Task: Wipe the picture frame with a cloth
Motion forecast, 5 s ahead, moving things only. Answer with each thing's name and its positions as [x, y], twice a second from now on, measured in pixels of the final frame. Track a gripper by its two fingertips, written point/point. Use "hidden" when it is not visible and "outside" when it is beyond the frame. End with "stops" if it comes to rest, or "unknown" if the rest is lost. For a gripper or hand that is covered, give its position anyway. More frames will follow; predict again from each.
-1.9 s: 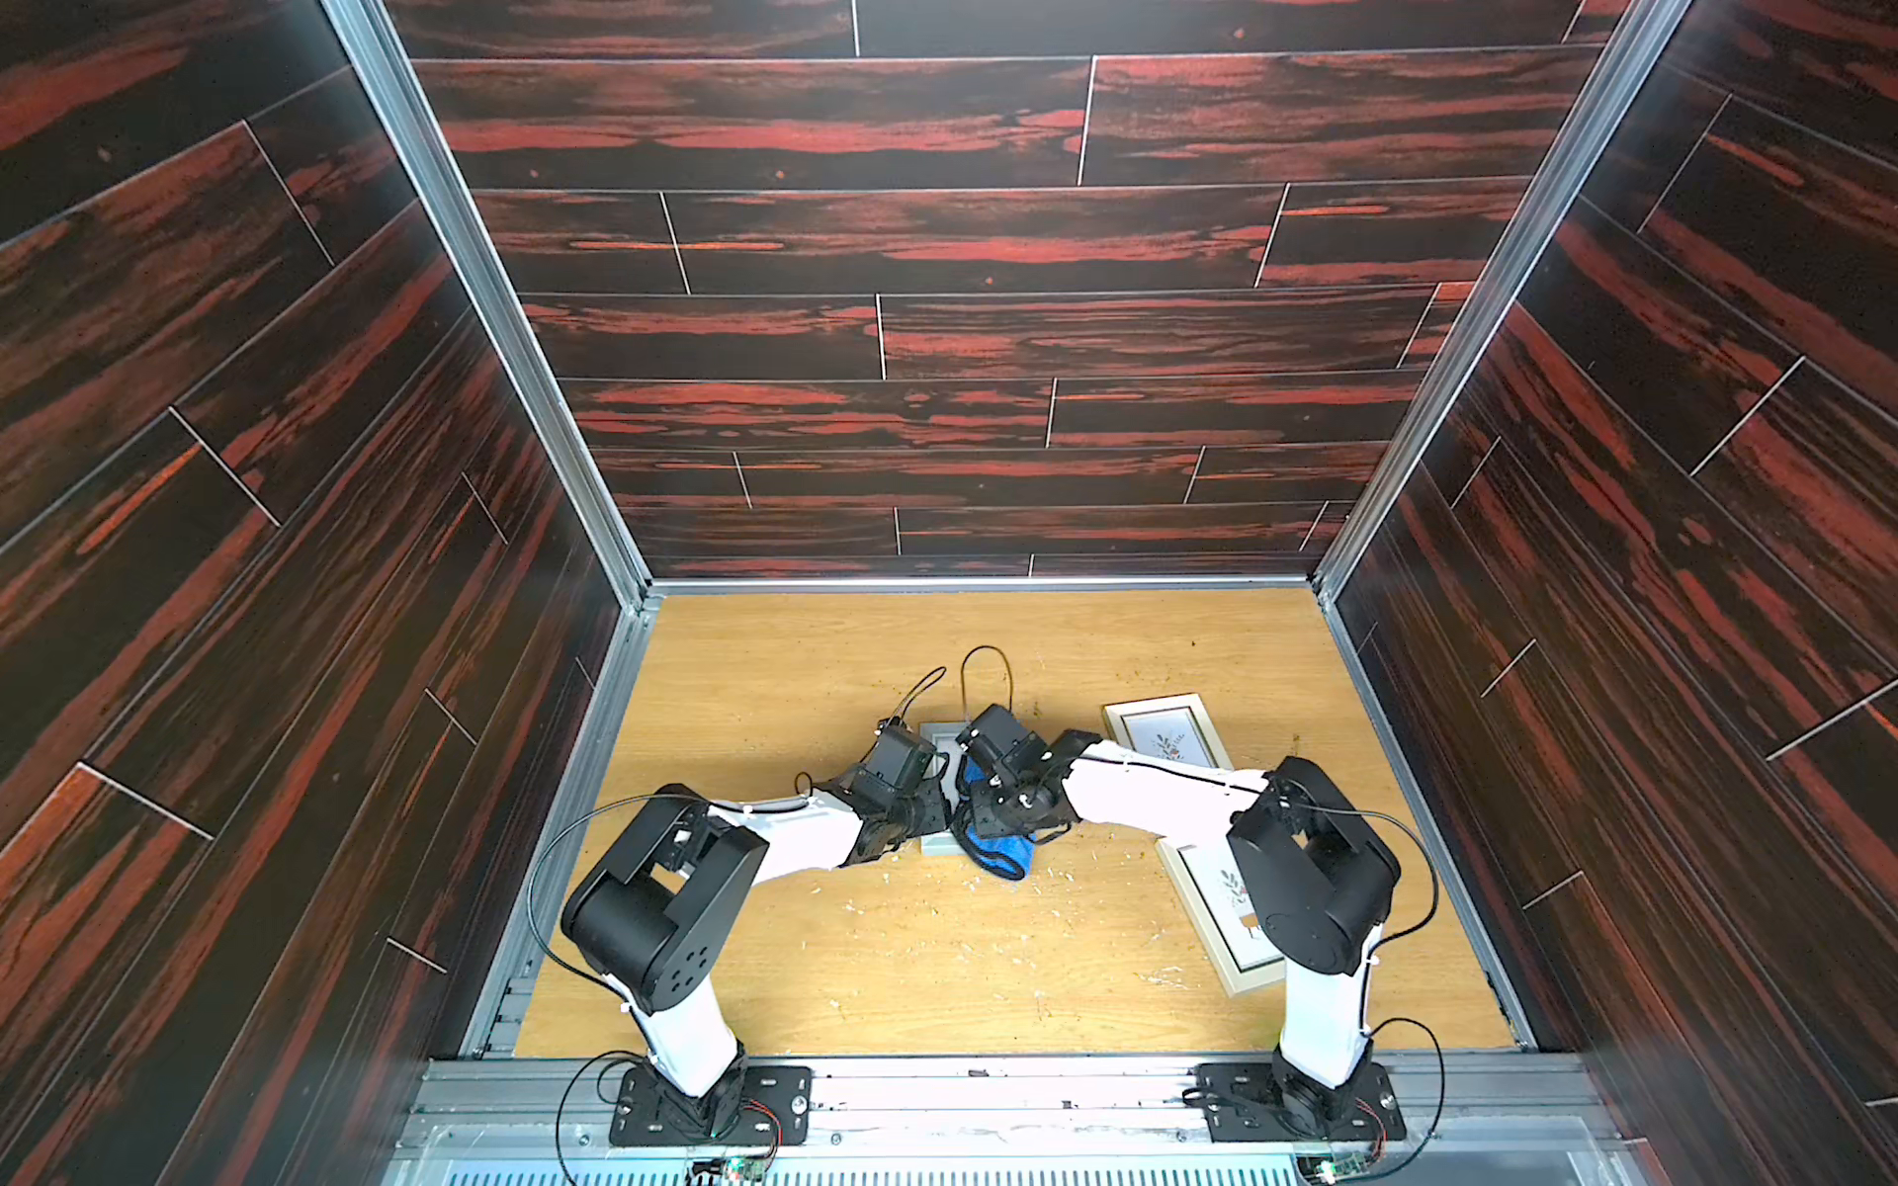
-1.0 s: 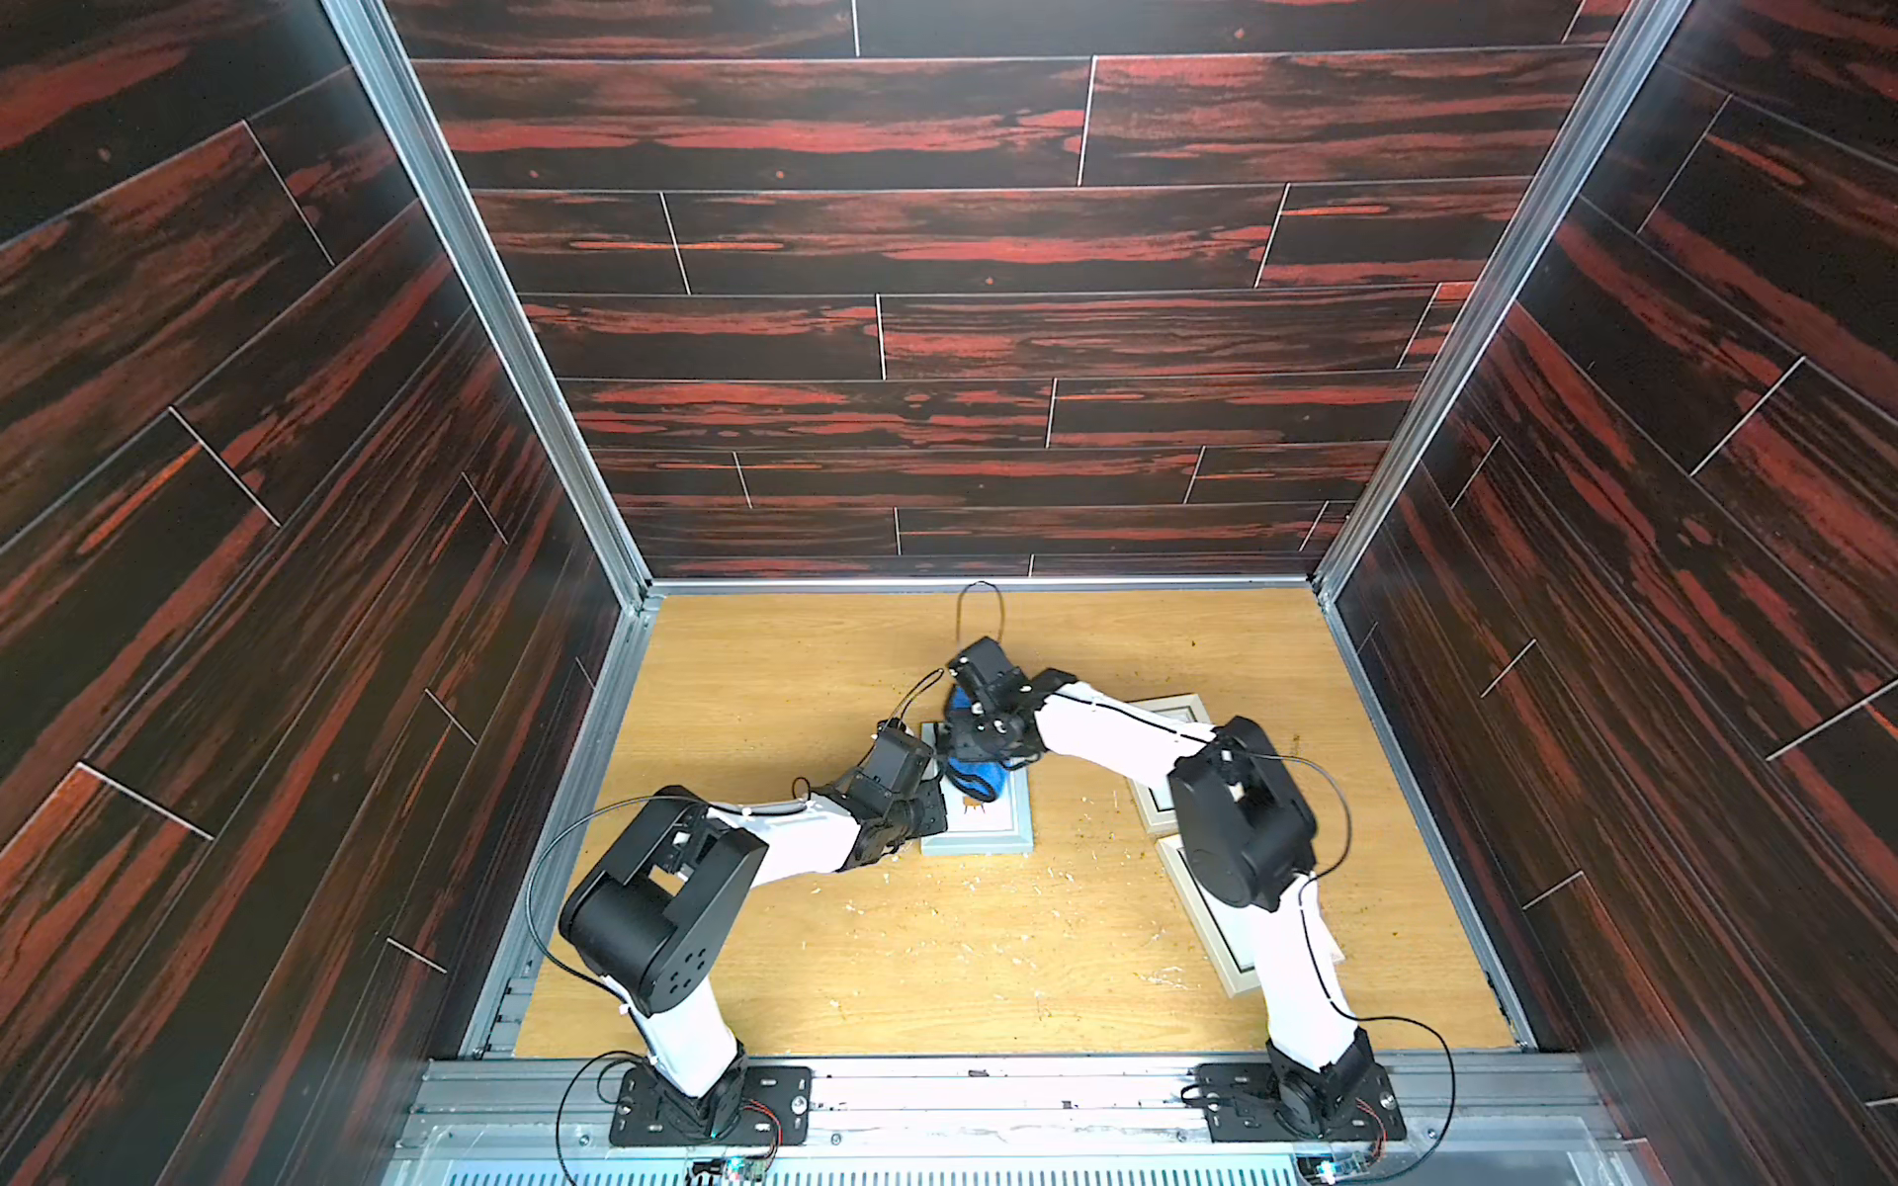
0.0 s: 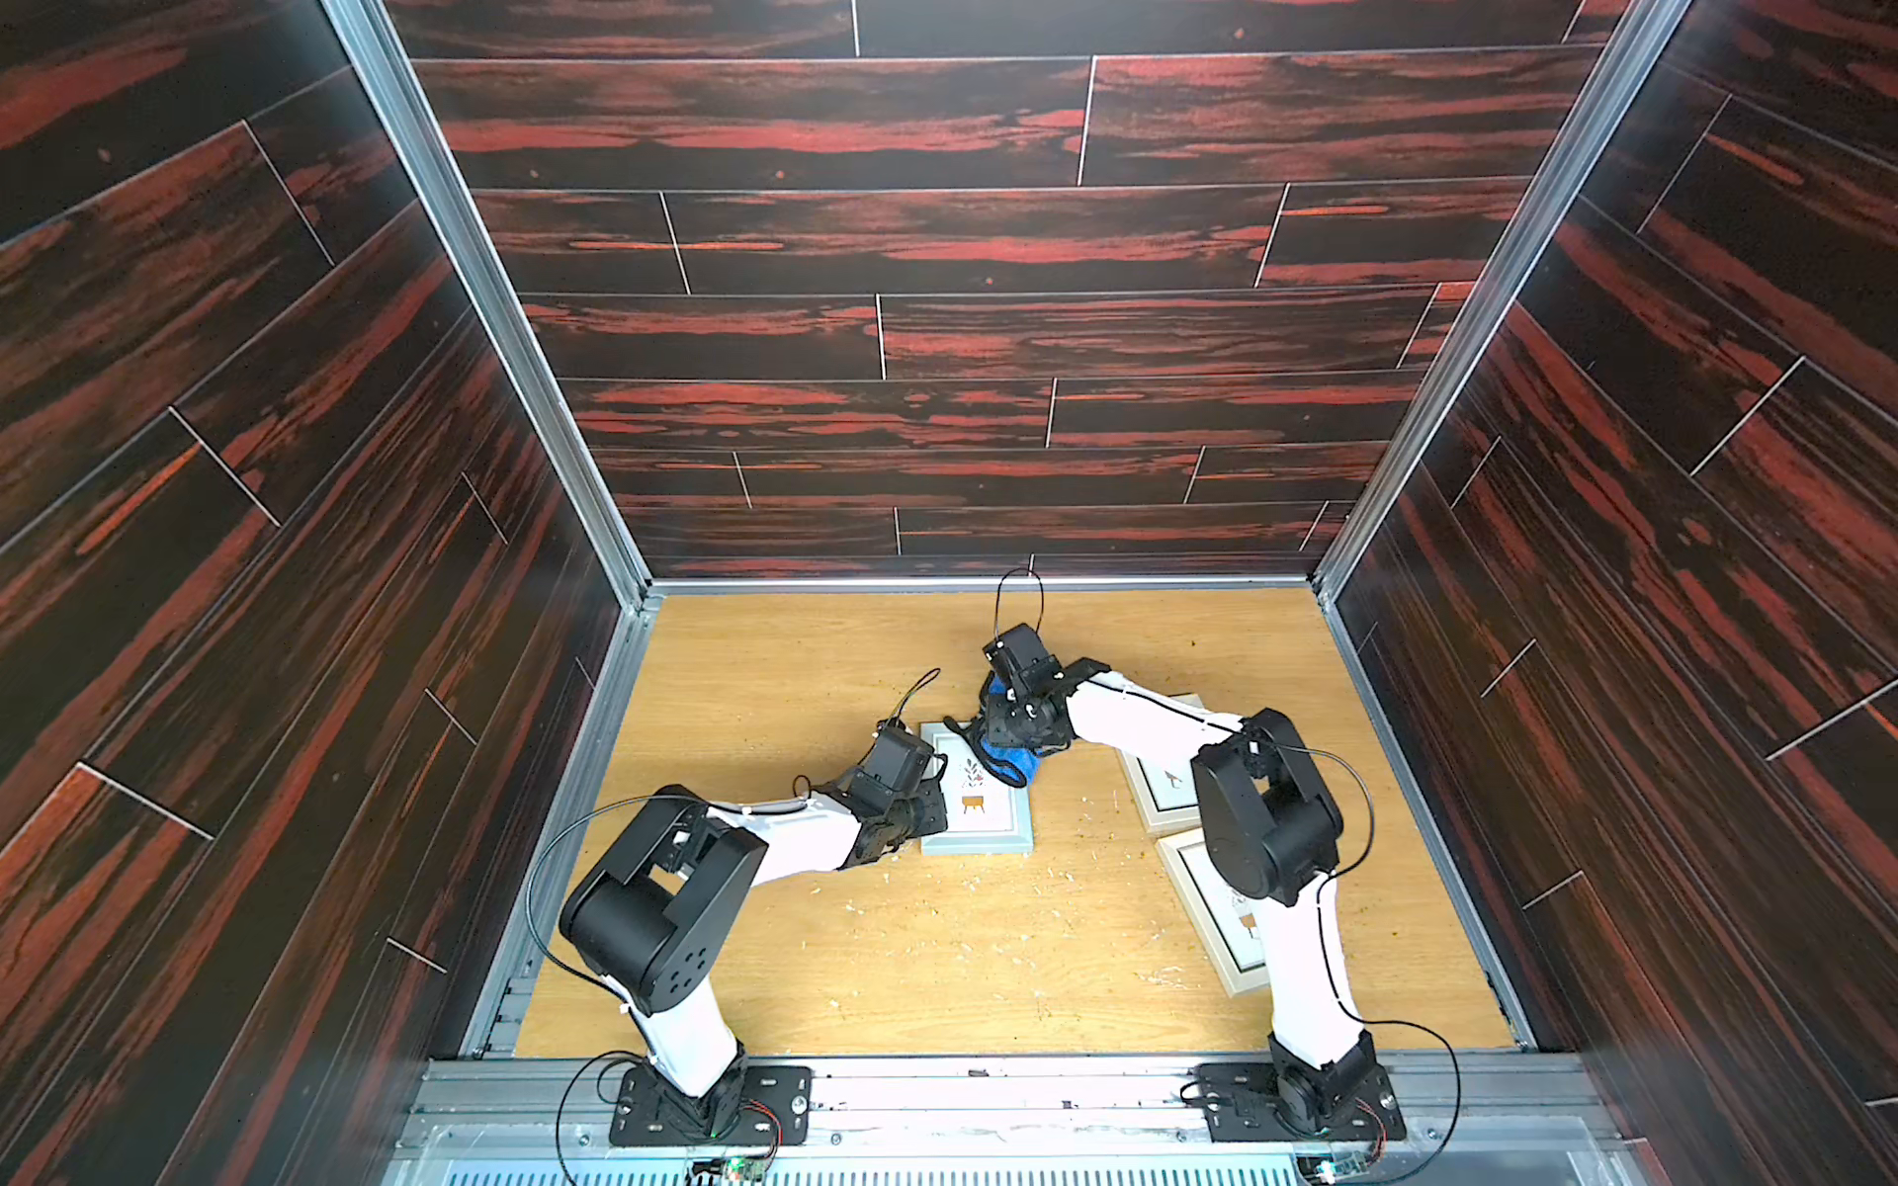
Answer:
blue cloth with black trim: [1005, 732] [1005, 786] [1008, 818] [993, 806] [1014, 780] [1020, 785] [987, 789] [960, 795] [940, 801] [925, 802] [910, 803]
robot's left gripper: [921, 812]/[939, 809] [921, 812]/[938, 808] [921, 812]/[938, 808] [921, 812]/[939, 808] [917, 816]/[935, 812] [878, 813]/[924, 804] [897, 791]/[953, 785] [935, 789]/[964, 784] [908, 773]/[913, 772] [816, 770]/[824, 767] [893, 756]/[901, 755]
robot's right gripper: [1006, 731]/[1008, 731] [1006, 778]/[1009, 778] [1009, 809]/[1012, 809] [991, 802]/[994, 802] [1012, 775]/[1015, 774] [1021, 784]/[1024, 783] [979, 792]/[982, 791] [947, 807]/[950, 804] [945, 802]/[974, 783] [999, 791]/[1036, 786] [998, 824]/[1032, 822]

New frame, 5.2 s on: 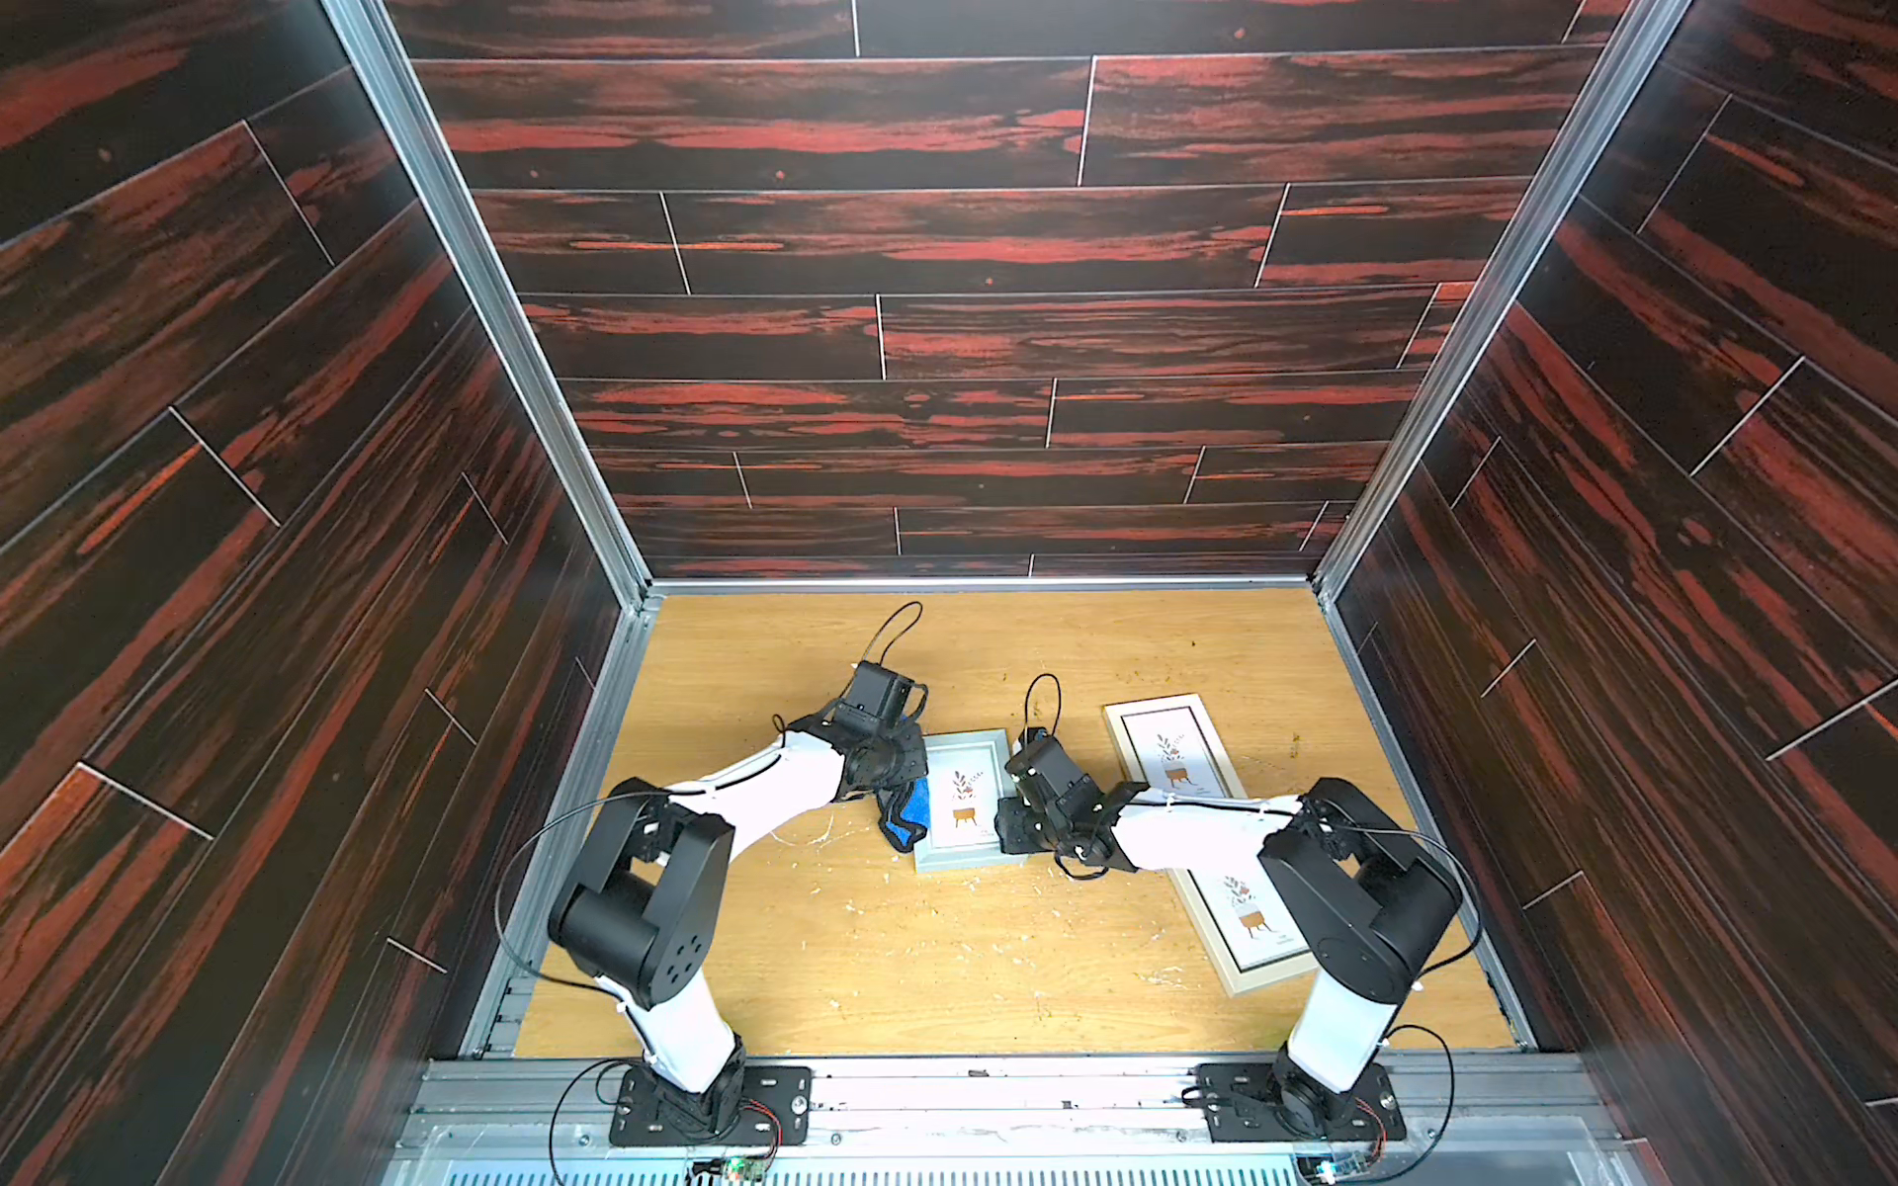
blue cloth with black trim: [905, 804] [916, 803] [925, 808] [932, 822] [940, 828] [943, 837] [947, 823] [953, 782] [969, 763] stops
robot's left gripper: [907, 762]/[915, 760] [936, 783]/[944, 781] [936, 783]/[943, 781] [943, 785]/[950, 782] [937, 772]/[944, 769] [946, 792]/[952, 789] [938, 787]/[944, 783] [976, 748]/[981, 745] [965, 740]/[970, 737] stops

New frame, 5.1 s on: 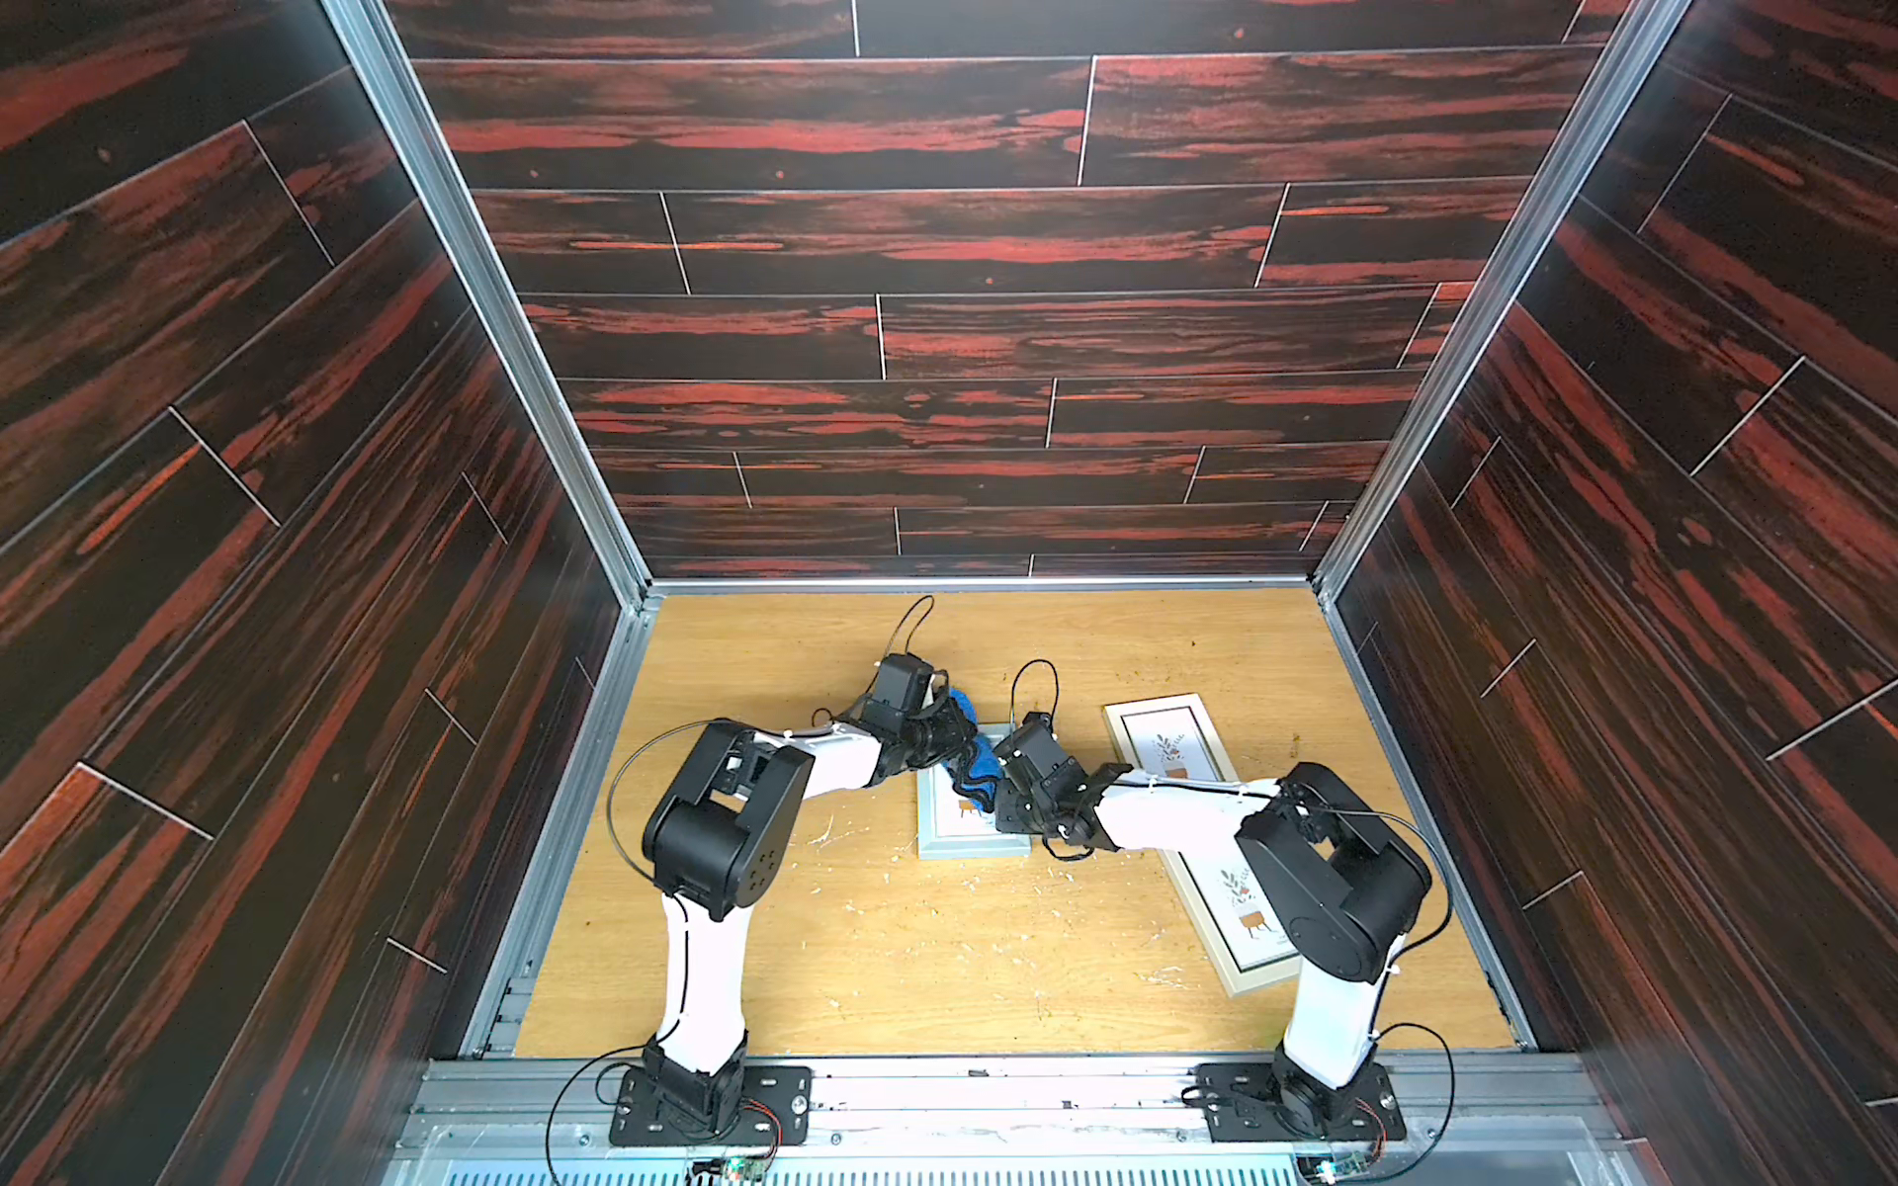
blue cloth with black trim: [970, 753] [958, 803] [955, 847] [950, 859] [970, 855] [986, 857] [982, 864] [940, 860] [964, 778] [983, 772] [972, 760]
robot's left gripper: [973, 734]/[978, 731] [943, 762]/[950, 760] [958, 820]/[965, 818] [950, 834]/[957, 832] [965, 837]/[972, 835] [972, 838]/[979, 836] [982, 838]/[989, 836] [931, 824]/[939, 823] [965, 736]/[972, 734] stops

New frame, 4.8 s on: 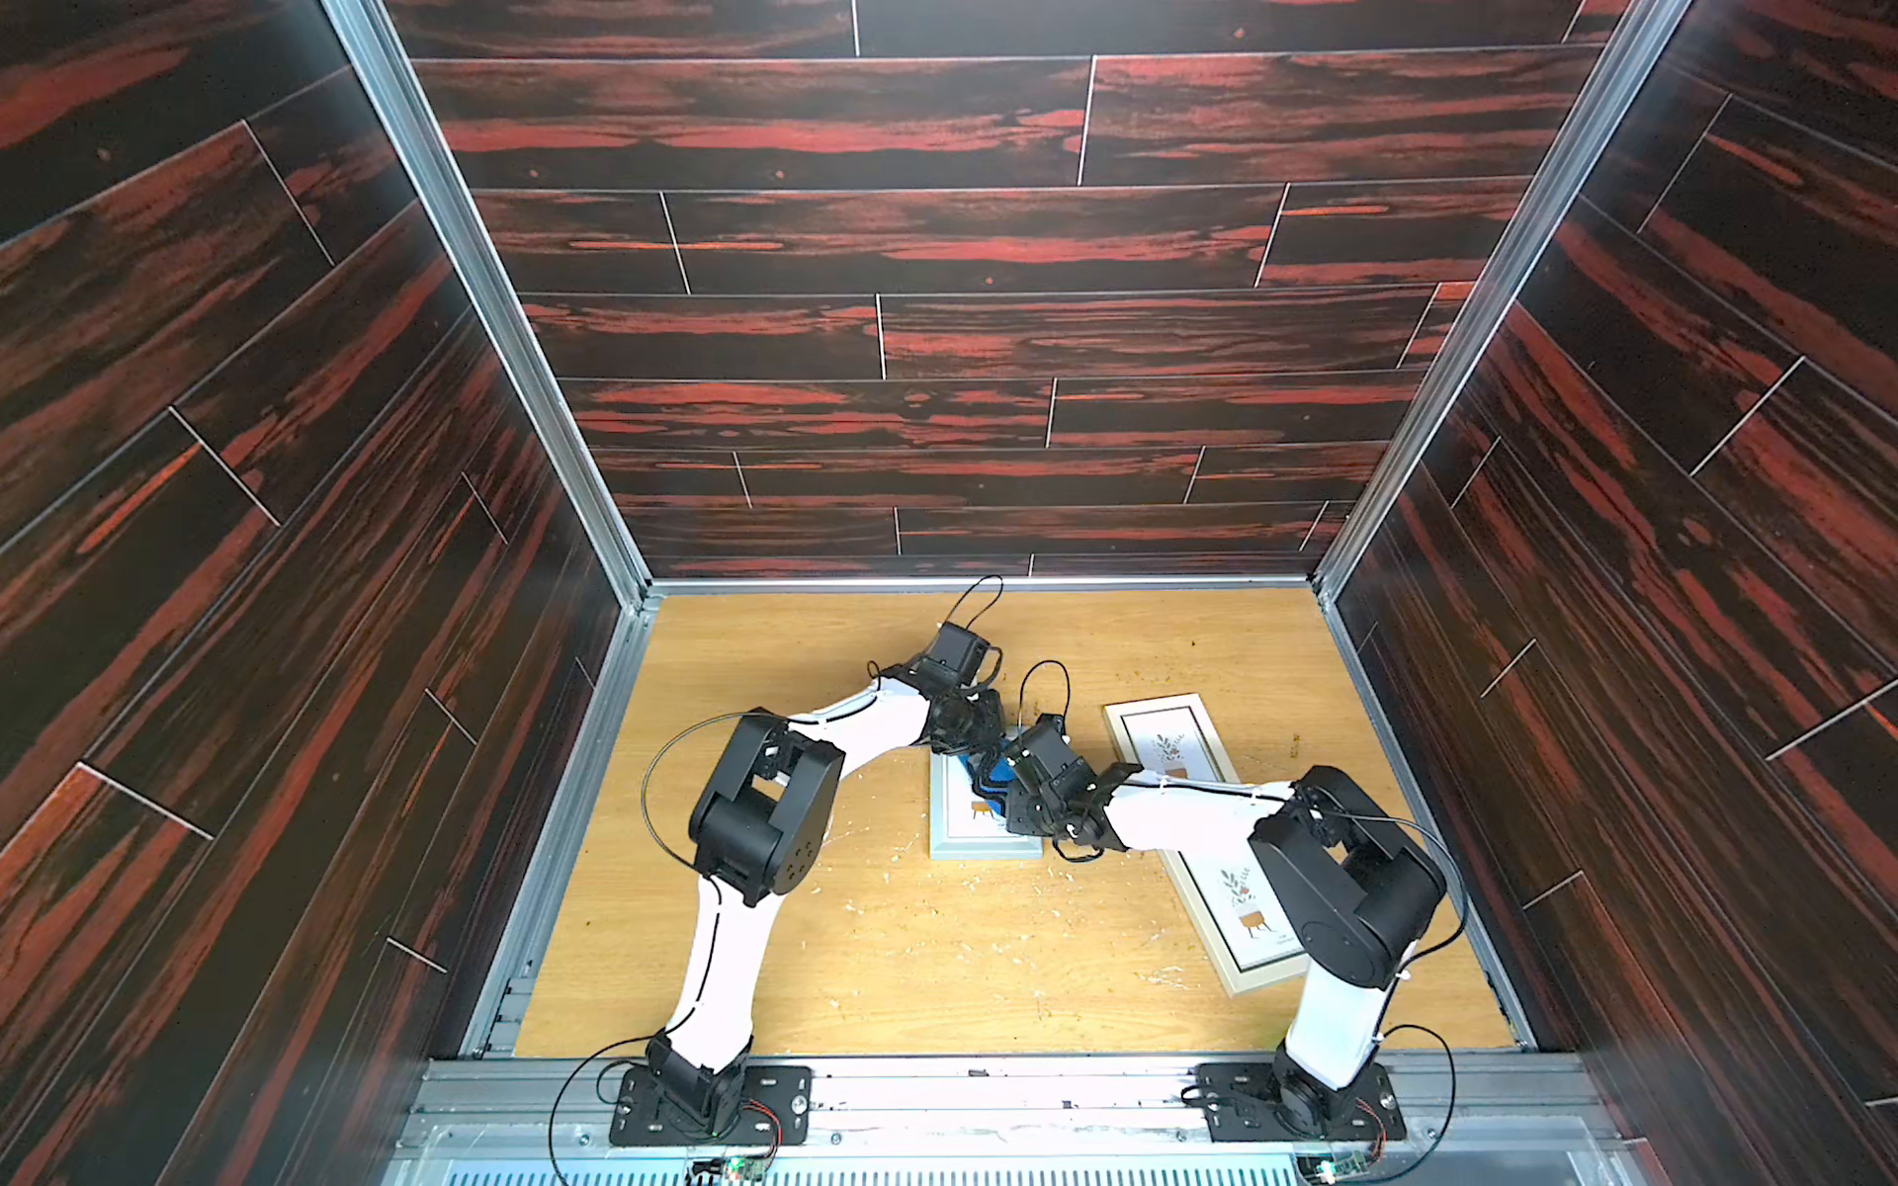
blue cloth with black trim: [993, 768] [974, 758] [992, 761] [981, 783] [958, 842] [978, 851] [987, 865] [977, 869] [973, 836] [983, 784] [970, 794]
robot's left gripper: [990, 736]/[997, 734] [992, 727]/[999, 725] [1003, 727]/[1010, 725] [989, 728]/[996, 726] [953, 812]/[961, 811] [972, 825]/[979, 824] [951, 834]/[958, 831] [950, 839]/[957, 837] [962, 777]/[969, 774] [985, 740]/[992, 738] [999, 737]/[1005, 735]

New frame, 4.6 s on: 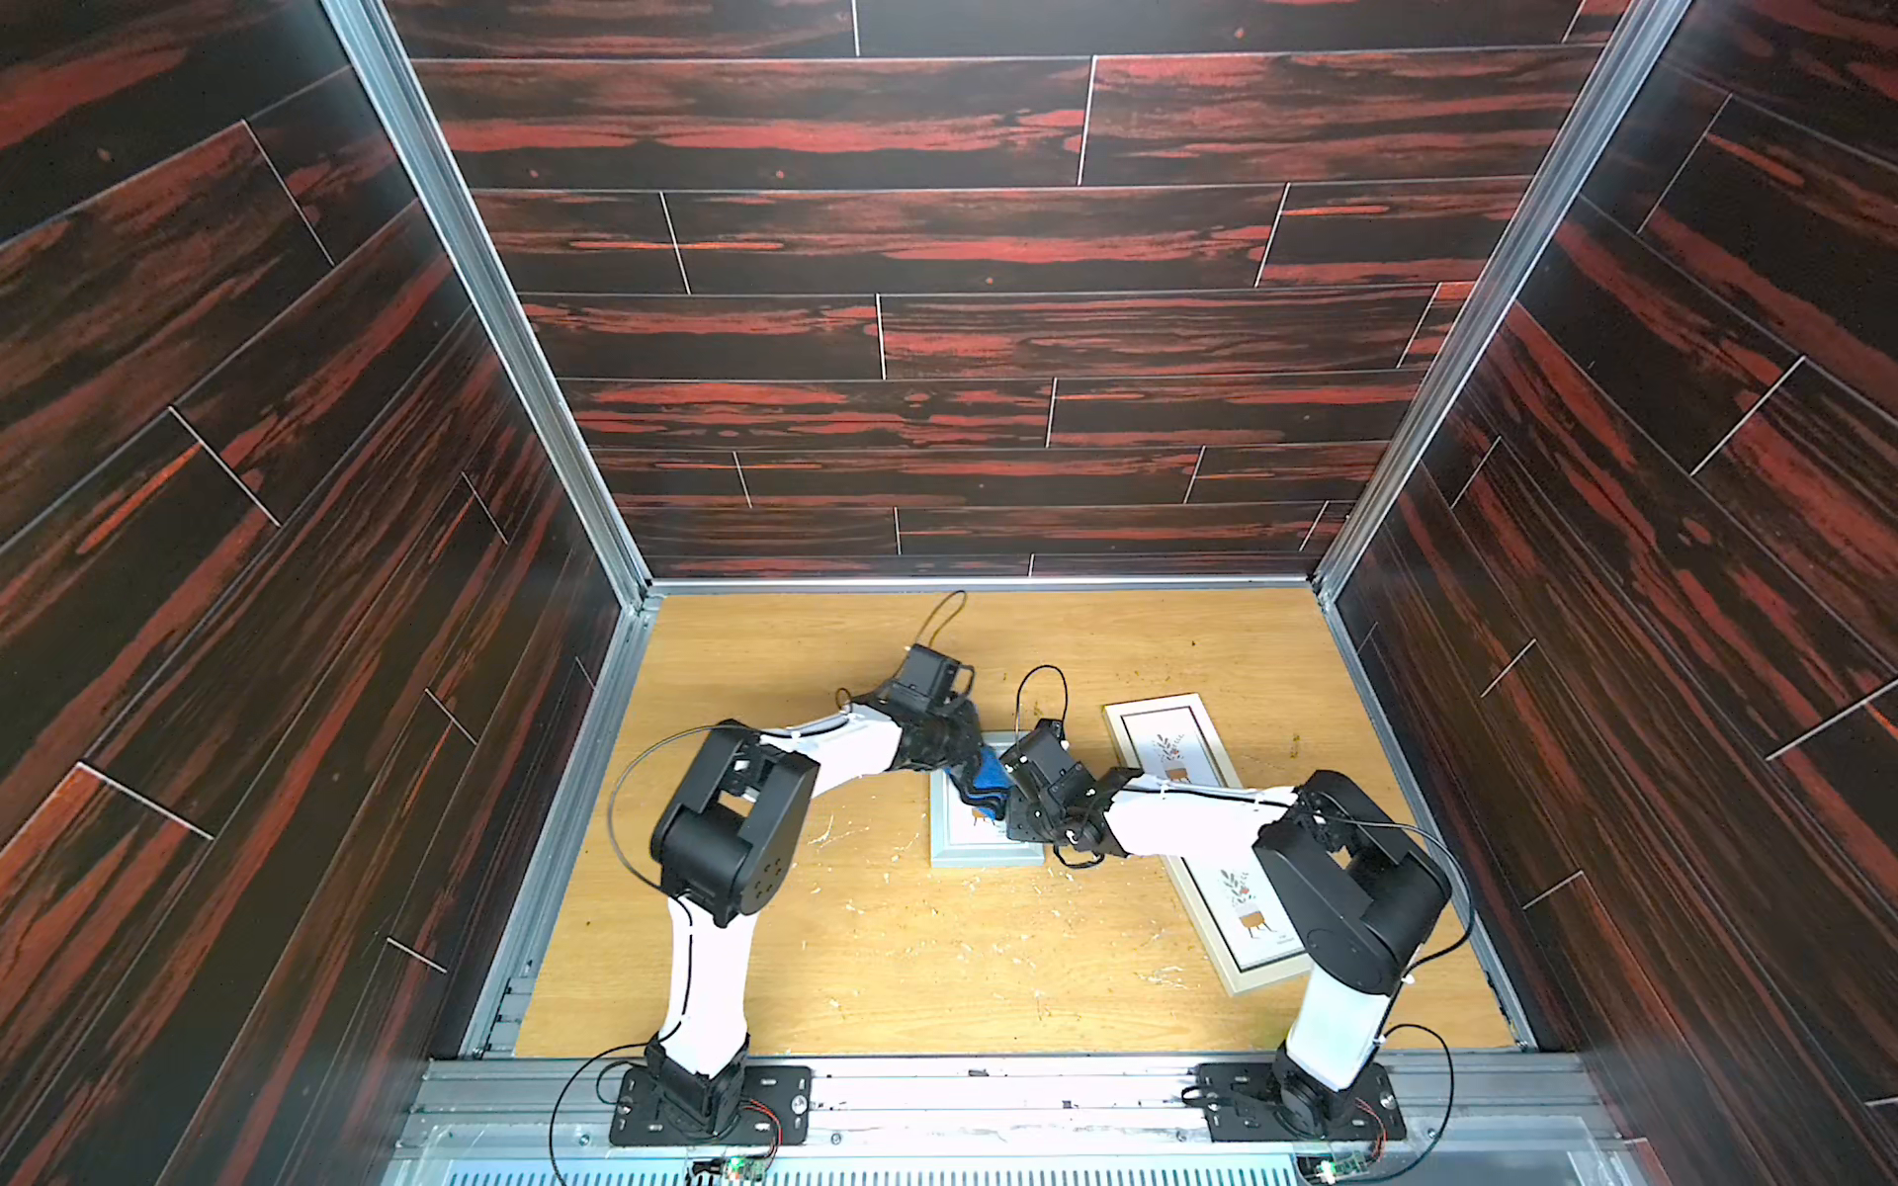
blue cloth with black trim: [985, 774] [967, 799] [956, 822] [979, 843] [982, 829] [972, 793] [990, 780] [995, 806] [982, 860] [985, 830] [993, 759]
robot's left gripper: [969, 742]/[975, 740] [997, 740]/[1004, 737] [954, 813]/[961, 811] [976, 831]/[983, 829] [964, 820]/[971, 817] [952, 774]/[959, 771] [1010, 748]/[1017, 746] [947, 777]/[954, 776] [984, 835]/[991, 833] [977, 807]/[983, 804] [990, 738]/[996, 735]

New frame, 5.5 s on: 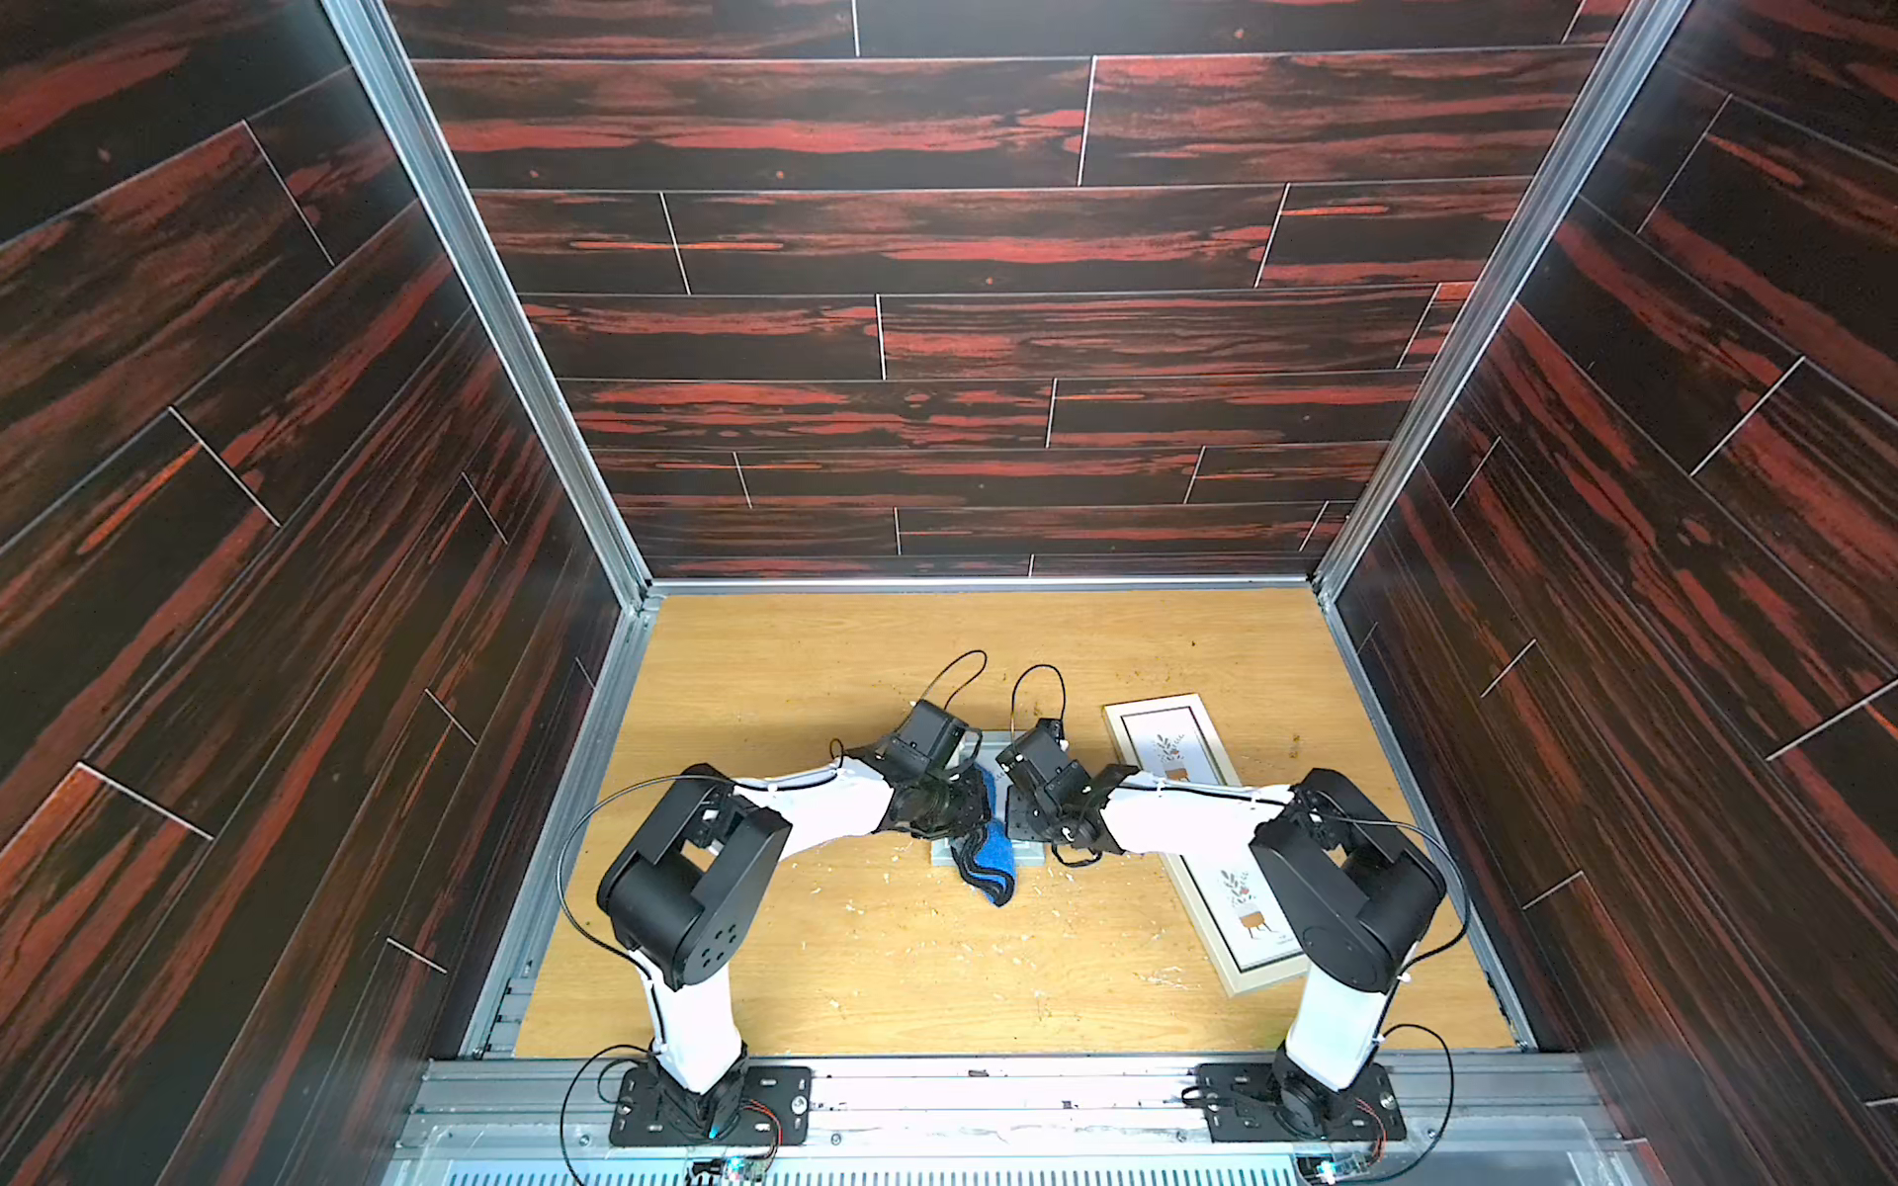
blue cloth with black trim: [985, 842] [982, 773] [951, 840] [930, 803] [926, 802] [932, 794] [950, 771] [973, 755] [978, 745] stops
light blue picture frame: [988, 798] [990, 795] [991, 795] [1013, 706] [1041, 671] [1059, 652] stops
robot's left gripper: [982, 817]/[989, 815] [975, 737]/[982, 735] [951, 816]/[958, 814] [929, 774]/[935, 773] [919, 781]/[925, 780] [925, 781]/[932, 780] [948, 748]/[953, 747] [979, 734]/[983, 733] [996, 732]/[1000, 731] stops
robot's right gripper: [1021, 813]/[1035, 814] [1022, 811]/[1037, 812] [1023, 810]/[1038, 811] [1047, 721]/[1061, 723] [1078, 671]/[1091, 674] [1086, 671]/[1121, 680] [1066, 685]/[1102, 689] [984, 780]/[1008, 768] [976, 775]/[994, 765] [976, 764]/[1004, 752] [996, 759]/[997, 759]

